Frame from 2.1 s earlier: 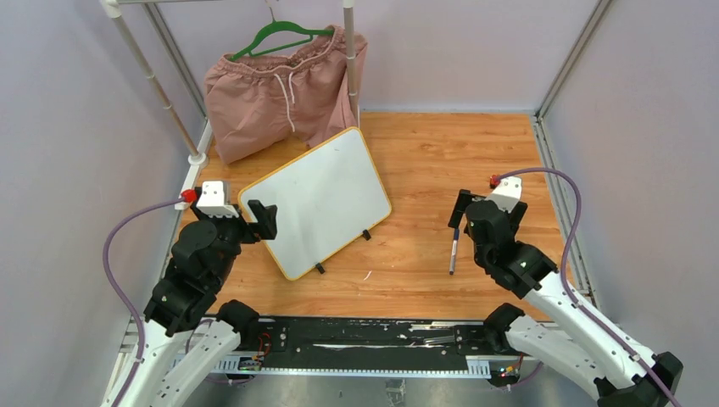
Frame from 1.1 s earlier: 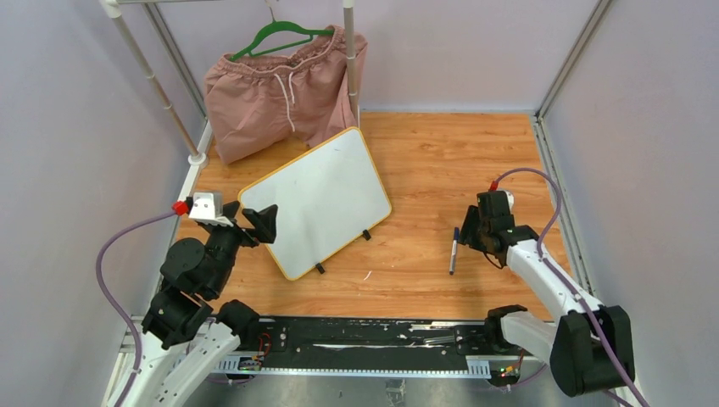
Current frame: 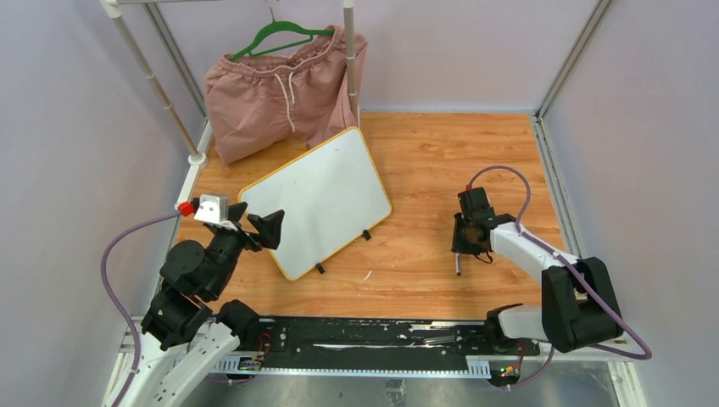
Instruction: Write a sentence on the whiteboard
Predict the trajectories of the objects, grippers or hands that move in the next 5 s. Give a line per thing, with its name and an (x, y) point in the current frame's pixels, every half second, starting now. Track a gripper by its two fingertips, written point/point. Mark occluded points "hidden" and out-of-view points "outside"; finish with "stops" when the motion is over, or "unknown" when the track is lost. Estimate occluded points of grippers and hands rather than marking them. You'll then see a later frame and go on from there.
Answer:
white marker: (457, 253) (454, 249) (440, 237) (416, 233) (396, 231) (386, 233) (385, 235) (383, 235) (371, 221) (349, 189) (343, 179)
blue marker cap: hidden hidden (434, 210) (410, 209) (389, 207) (378, 209) (377, 210) (376, 210) (358, 200) (322, 173) (311, 164)
robot's left gripper: (247, 203)/(282, 208) (247, 203)/(282, 209) (259, 199)/(291, 205) (334, 197)/(350, 210) (368, 202)/(381, 213) (375, 202)/(383, 208) (379, 206)/(384, 211) (380, 209)/(382, 212) (371, 205)/(372, 206) (325, 166)/(325, 166) (314, 157)/(313, 157)
robot's right gripper: (455, 250)/(462, 251) (458, 249)/(459, 249) (443, 233)/(444, 233) (413, 231)/(414, 230) (392, 228)/(393, 227) (384, 232)/(385, 231) (383, 232)/(384, 231) (381, 232)/(382, 231) (382, 238)/(393, 221) (381, 220)/(390, 200) (346, 208)/(356, 184)

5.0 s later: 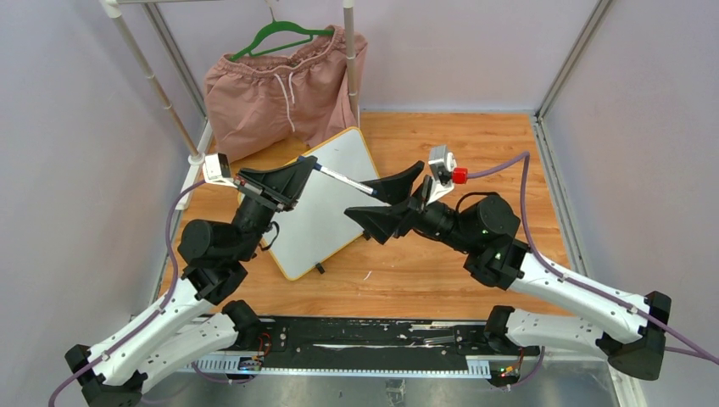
white marker: (343, 179) (334, 190) (348, 208) (362, 221) (403, 227) (465, 224) (493, 225) (500, 226) stops
blue marker cap: (311, 164) (302, 170) (325, 184) (332, 186) (344, 176) (361, 172) hidden hidden (426, 233) stops
robot's left gripper: (314, 157)/(314, 156) (310, 164)/(310, 165) (339, 187)/(339, 189) (342, 188)/(343, 190) (322, 166)/(323, 168) (395, 204)/(397, 205) (430, 220)/(432, 220) (427, 227)/(429, 227) (423, 232)/(428, 232) (422, 232)/(430, 233) (418, 230)/(434, 232)
robot's right gripper: (346, 209)/(356, 185) (355, 211)/(367, 184) (339, 224)/(344, 207) (347, 221)/(347, 220) (383, 235)/(383, 234) (463, 219)/(464, 219) (486, 223)/(487, 222) (493, 224)/(495, 223) stops

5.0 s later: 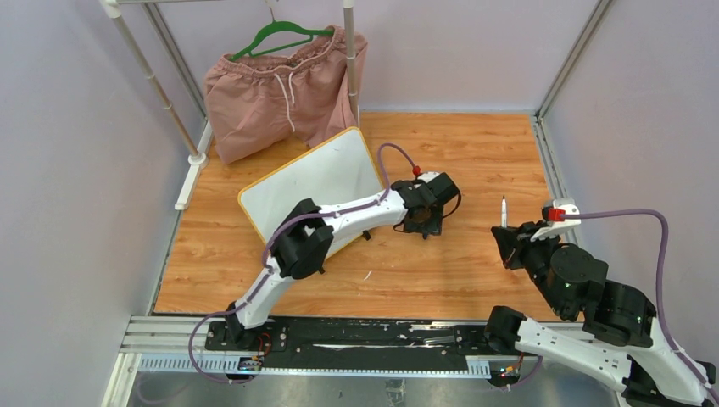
white marker: (504, 228) (469, 226) (418, 230) (368, 234) (369, 236) (371, 238) (370, 238) (357, 210) (343, 187) (339, 184) (339, 182)
robot's left gripper: (417, 229)/(434, 231) (356, 197)/(385, 200) (358, 211)/(370, 234) (358, 211)/(367, 230) (365, 216)/(367, 221) (365, 218)/(366, 223) (365, 222)/(366, 223) (340, 191)/(340, 191) (329, 173)/(328, 173) stops
robot's right gripper: (497, 225)/(498, 225) (457, 224)/(459, 223) (372, 234)/(373, 233) (356, 240)/(356, 238) (358, 243)/(359, 241) (360, 245)/(360, 244) (359, 252)/(362, 239) (358, 227)/(365, 200) (343, 198)/(351, 177) (343, 186)/(348, 174) (337, 182)/(341, 171)

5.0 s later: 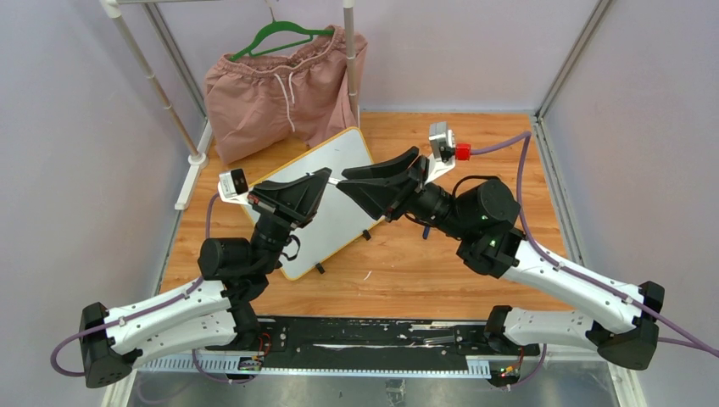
white marker: (339, 182) (338, 181) (338, 181) (389, 197) (448, 216) (481, 219) (498, 217) stops
robot's left gripper: (328, 170)/(327, 170) (326, 168)/(325, 168) (328, 168)/(325, 170) (303, 188)/(307, 191) (337, 232)/(371, 238) (373, 244)/(403, 241) (375, 252)/(401, 246) (368, 245)/(390, 238) (362, 240)/(380, 234) (363, 236)/(376, 231) (360, 235)/(374, 230)
robot's right gripper: (338, 182)/(342, 171) (334, 184)/(338, 174) (336, 180)/(337, 178) (392, 186)/(393, 183) (440, 209)/(442, 207) (473, 209)/(476, 208) (491, 207)/(494, 206) stops

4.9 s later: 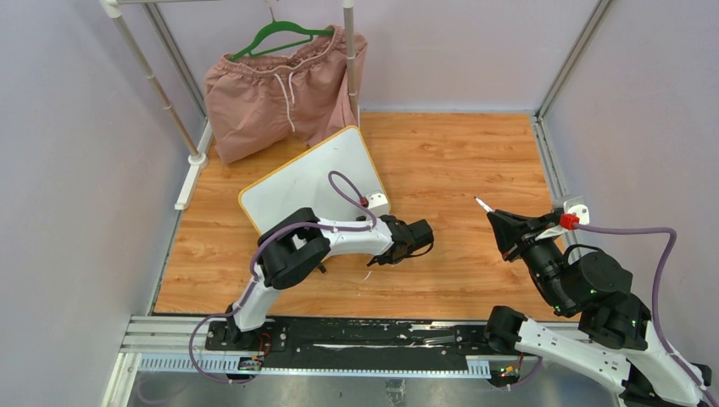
white marker: (498, 217) (497, 217) (497, 217) (495, 217) (492, 219) (489, 220) (487, 221) (484, 221) (482, 221) stops
yellow-framed whiteboard: (315, 201) (315, 200) (315, 199) (315, 199) (315, 199) (315, 199) (315, 199) (315, 199) (316, 198) (319, 198) (346, 199)
robot's left gripper: (362, 235)/(374, 231) (358, 234)/(372, 228) (363, 231)/(368, 229) (350, 246)/(369, 240) (331, 277)/(353, 272) (313, 282)/(334, 274) (312, 276)/(328, 268) (314, 270)/(328, 262) (319, 265)/(326, 262) (320, 265)/(325, 262) (339, 266)/(344, 264)
robot's right gripper: (491, 210)/(494, 209) (490, 211)/(493, 210) (489, 211)/(492, 210) (488, 212)/(491, 211) (484, 213)/(487, 212) (481, 215)/(483, 214) (478, 215)/(481, 214) (476, 215)/(478, 214) (475, 215)/(478, 214) (473, 215)/(475, 214) (469, 215)/(472, 214)

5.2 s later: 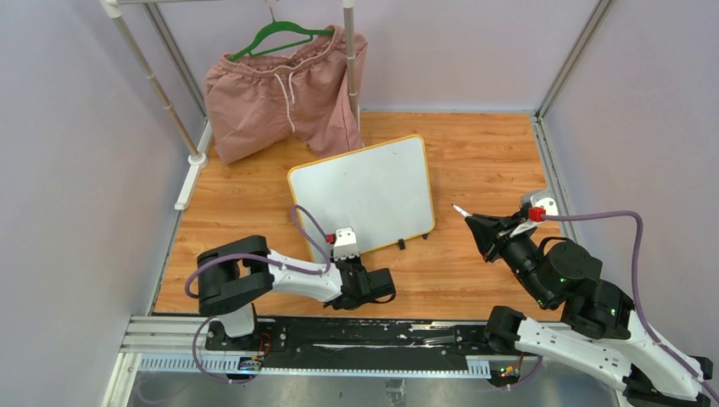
white marker: (476, 221) (475, 221) (474, 221) (472, 221) (463, 222) (452, 223) (435, 224) (408, 228) (379, 216) (366, 209) (352, 202)
robot's left gripper: (346, 264)/(351, 263) (349, 261)/(356, 260) (337, 269)/(361, 266) (326, 282)/(357, 284) (306, 273)/(340, 280) (287, 222)/(324, 228) (254, 218)/(285, 209) (277, 204)/(293, 194) (277, 189)/(289, 182) (299, 203)/(312, 199) (301, 209)/(312, 205)
robot's right gripper: (468, 215)/(471, 214) (468, 215)/(471, 214) (466, 214)/(468, 213) (464, 213)/(467, 212) (457, 215)/(460, 213) (443, 217)/(445, 215) (427, 219)/(430, 217) (399, 224)/(402, 222) (372, 212)/(374, 210) (352, 201)/(354, 199) (343, 199)/(346, 197)

